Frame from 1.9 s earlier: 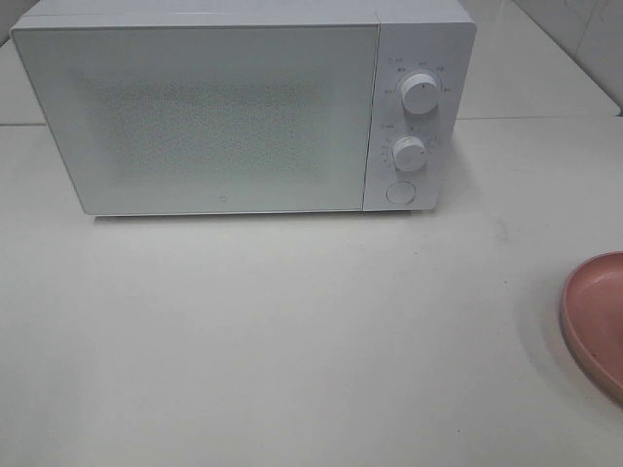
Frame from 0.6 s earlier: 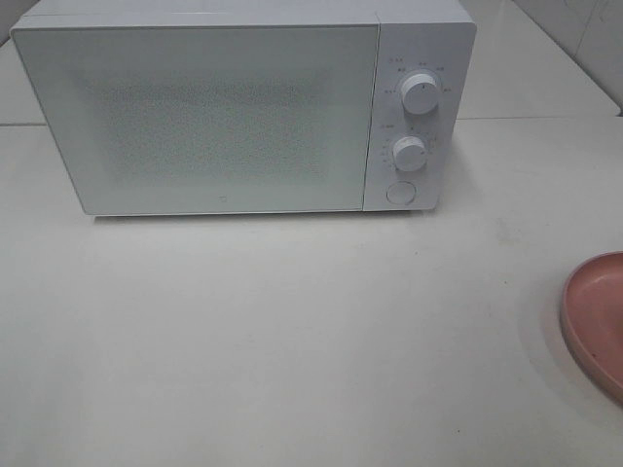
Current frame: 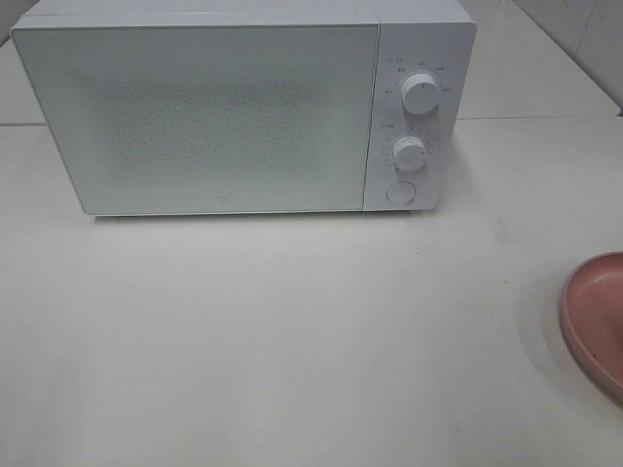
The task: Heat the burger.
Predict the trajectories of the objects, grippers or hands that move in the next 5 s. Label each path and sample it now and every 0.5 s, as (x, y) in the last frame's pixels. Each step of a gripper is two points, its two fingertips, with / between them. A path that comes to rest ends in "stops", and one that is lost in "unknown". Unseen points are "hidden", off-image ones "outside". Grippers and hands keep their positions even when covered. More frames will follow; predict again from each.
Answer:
black robot gripper: outside outside (563, 105)/(570, 99) (535, 125)/(543, 121) (488, 159)/(497, 158) (441, 193)/(451, 195) (432, 197)/(439, 201) (447, 199)/(452, 208) (450, 205)/(454, 215) (448, 204)/(451, 214) (425, 203)/(428, 213)

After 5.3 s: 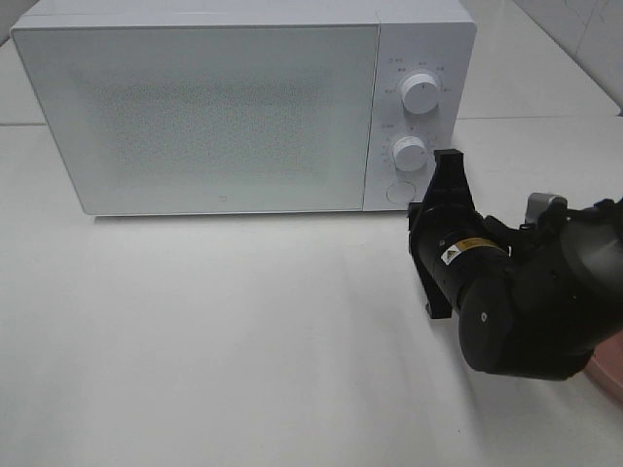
white microwave door: (207, 119) (207, 119) (207, 119) (207, 119) (207, 119) (198, 140) (157, 193) (100, 229) (66, 243) stops
black robot gripper: (410, 204)/(412, 214) (408, 201)/(410, 210) (398, 197)/(400, 205) (394, 189)/(396, 197) (394, 186)/(396, 195) (393, 186)/(395, 195) (392, 186)/(394, 195) (392, 186)/(394, 195) (392, 184)/(394, 193) (388, 187)/(391, 196) (386, 204)/(391, 212)

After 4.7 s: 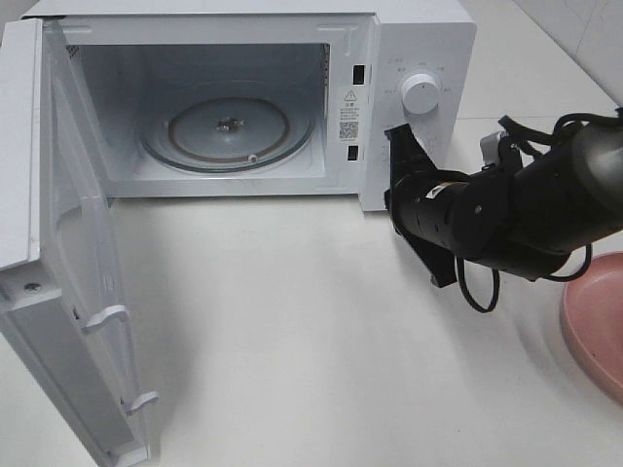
black robot gripper: (386, 192)/(389, 200) (386, 213)/(391, 219) (444, 253)/(486, 249) (501, 293)/(581, 278) (518, 326)/(617, 308) (518, 336)/(616, 321) (531, 339)/(602, 329) (551, 343)/(583, 337) (574, 341)/(586, 335) (584, 344)/(596, 337) (592, 347)/(604, 340)

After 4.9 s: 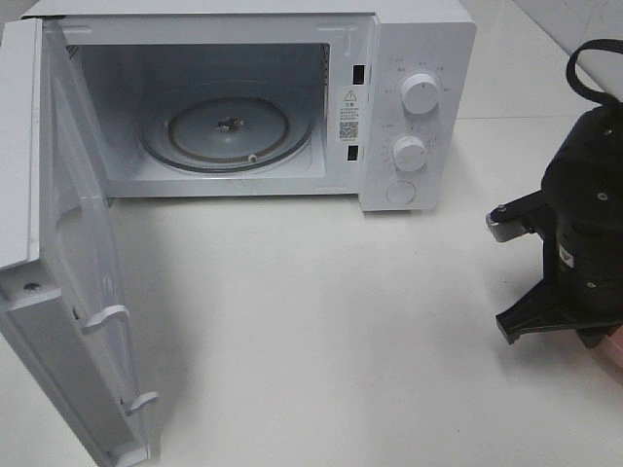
pink plate: (621, 318) hidden (621, 309) (593, 313) (554, 308) (498, 291) (437, 275) (375, 259) (335, 257) (325, 272) (303, 269)
burger: hidden hidden hidden hidden hidden (521, 253) (449, 231) (378, 209) (327, 205) (311, 222) (291, 217)
black robot gripper: (590, 347)/(602, 340) (602, 346)/(612, 340) (597, 356)/(607, 347) (560, 376)/(568, 364) (527, 382)/(534, 369) (499, 368)/(504, 355) (460, 346)/(466, 333) (422, 323)/(427, 311) (398, 316)/(403, 304) (394, 329)/(400, 317) (381, 320)/(387, 309)

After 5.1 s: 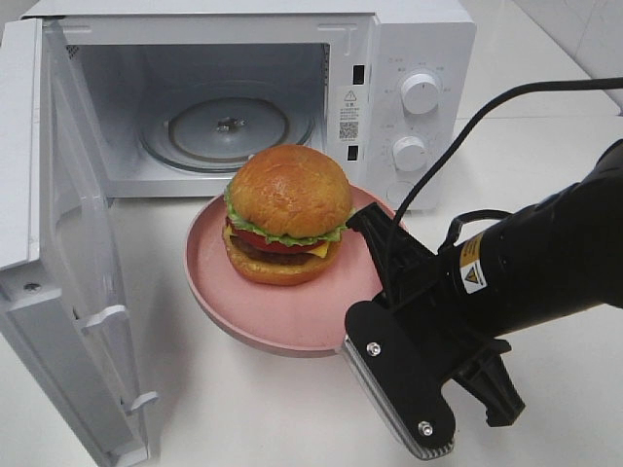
pink plate: (298, 268) (307, 258) (277, 224) (249, 199) (235, 180) (227, 168) (225, 156) (224, 156) (219, 154) (223, 136) (221, 133)
burger: (287, 215) (295, 208) (268, 175) (244, 154) (231, 138) (227, 129) (223, 117) (222, 118) (219, 116) (222, 99) (221, 96)
black robot gripper: (379, 318)/(385, 306) (379, 307)/(385, 296) (334, 271)/(340, 259) (296, 245)/(300, 234) (271, 224)/(275, 214) (257, 211)/(261, 201) (250, 199)/(253, 188) (242, 197)/(245, 186) (236, 193)/(238, 183) (237, 174)/(239, 164) (233, 170)/(236, 161)

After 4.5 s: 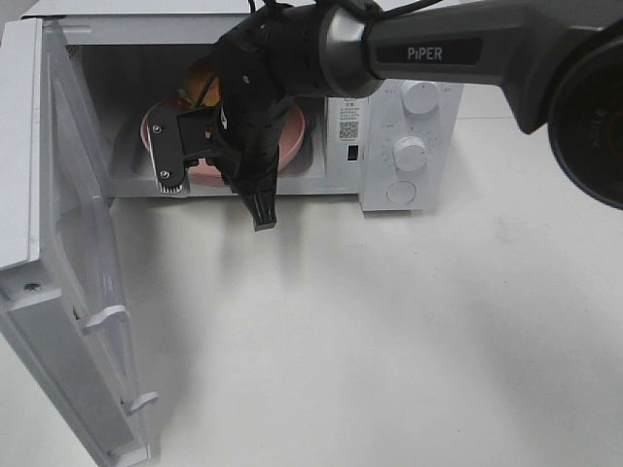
pink plate: (223, 136) (221, 133) (218, 130) (216, 126) stops
black robot gripper: (237, 174)/(239, 164) (233, 170)/(236, 161) (230, 166)/(232, 157) (227, 162)/(229, 153) (225, 171)/(228, 139) (223, 179)/(227, 124) (232, 189)/(240, 108) (243, 199)/(257, 91) (255, 209)/(274, 73) (291, 236)/(314, 95) (333, 267)/(360, 127)

